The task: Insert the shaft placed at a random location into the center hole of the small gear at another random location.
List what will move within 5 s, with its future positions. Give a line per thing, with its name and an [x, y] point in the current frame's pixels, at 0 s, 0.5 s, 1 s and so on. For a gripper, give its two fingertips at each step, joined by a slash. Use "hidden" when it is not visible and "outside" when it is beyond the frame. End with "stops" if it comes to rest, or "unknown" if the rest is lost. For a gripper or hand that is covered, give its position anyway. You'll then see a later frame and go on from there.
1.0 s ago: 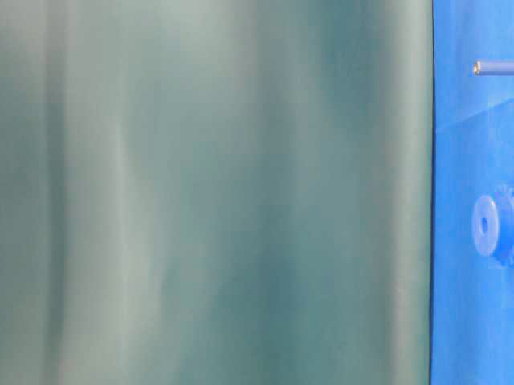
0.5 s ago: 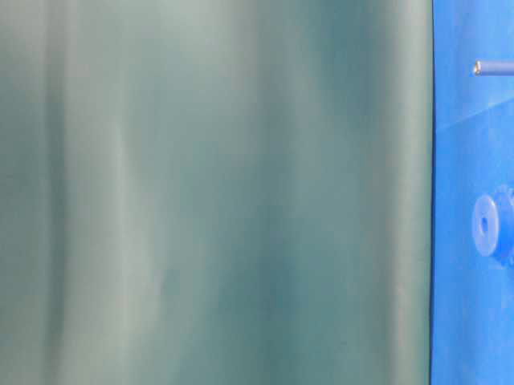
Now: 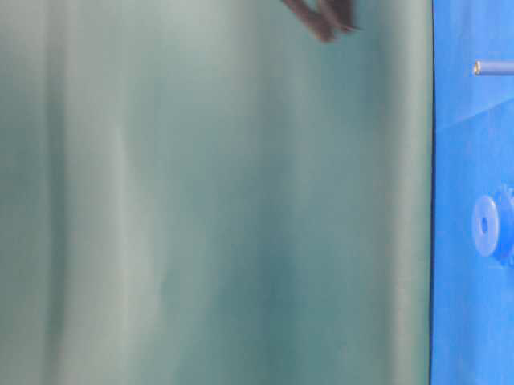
light blue shaft: [505, 68] [505, 68] [505, 68] [500, 68] [475, 76] [437, 97] [420, 157] [434, 228] [448, 229] [473, 226] [496, 225]
black robot gripper: [349, 30]/[328, 39] [452, 64]/[420, 65] [494, 77]/[464, 76] [478, 76]/[468, 77] [451, 84]/[444, 85] [413, 105]/[406, 105] [396, 165]/[390, 165] [411, 237]/[406, 235] [425, 239]/[420, 236] [452, 236]/[446, 234] [476, 235]/[470, 233]

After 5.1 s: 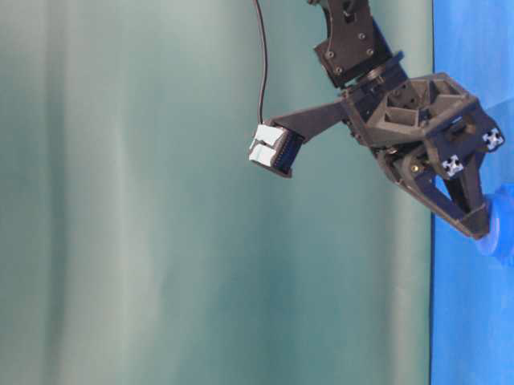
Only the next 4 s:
black robot gripper: [481, 235]/[475, 233] [482, 235]/[469, 230] [492, 236]/[455, 222] [363, 228]/[354, 219] [323, 209]/[319, 207] [311, 135]/[298, 134] [294, 106]/[284, 110] stops

